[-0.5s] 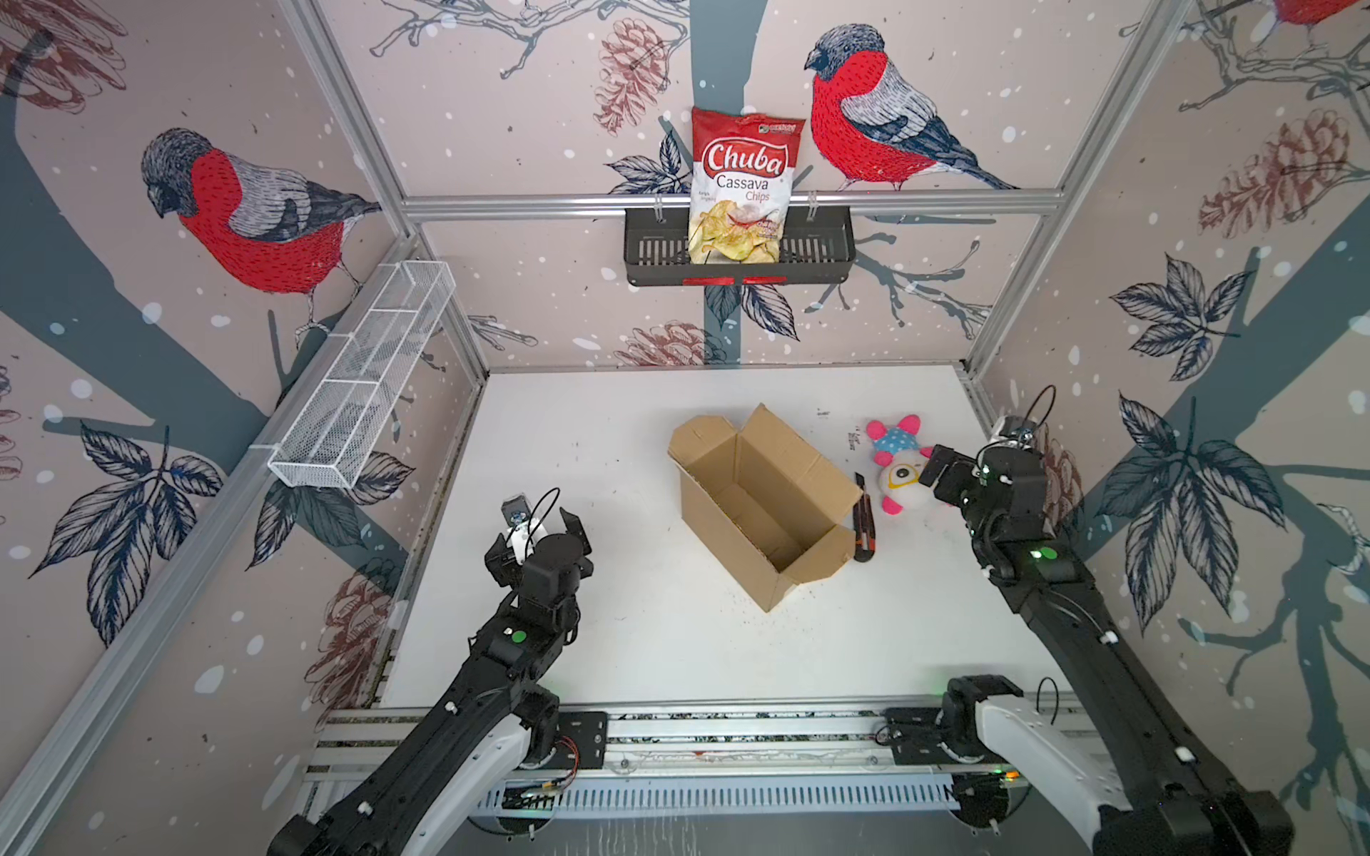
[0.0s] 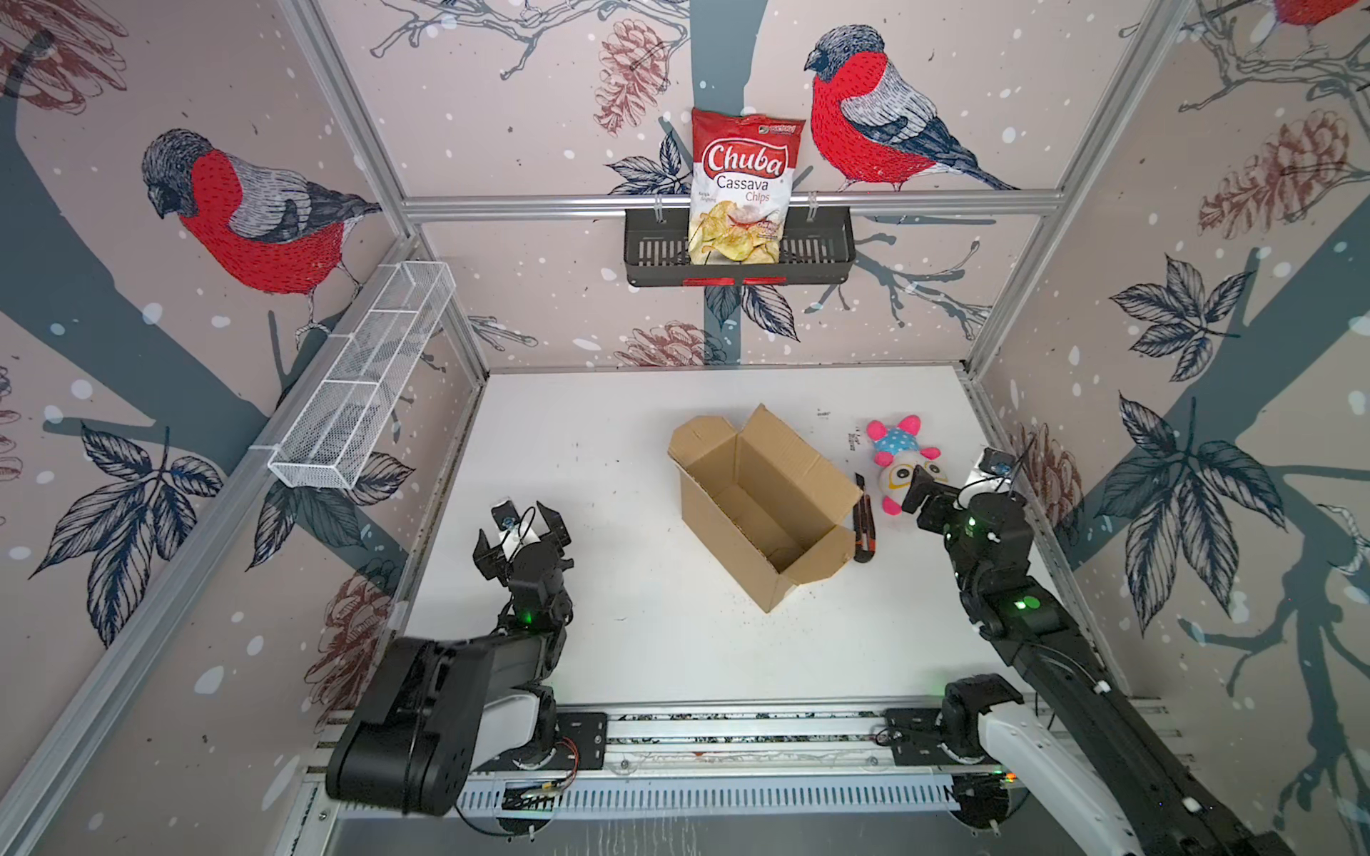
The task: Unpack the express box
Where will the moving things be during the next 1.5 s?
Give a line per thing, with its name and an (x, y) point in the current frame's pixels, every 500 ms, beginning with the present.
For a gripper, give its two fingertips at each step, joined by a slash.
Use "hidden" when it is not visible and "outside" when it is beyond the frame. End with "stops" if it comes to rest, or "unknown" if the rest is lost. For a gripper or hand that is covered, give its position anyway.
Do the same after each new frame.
robot's left gripper: (484, 530)/(536, 505) (510, 495)/(564, 480) stops

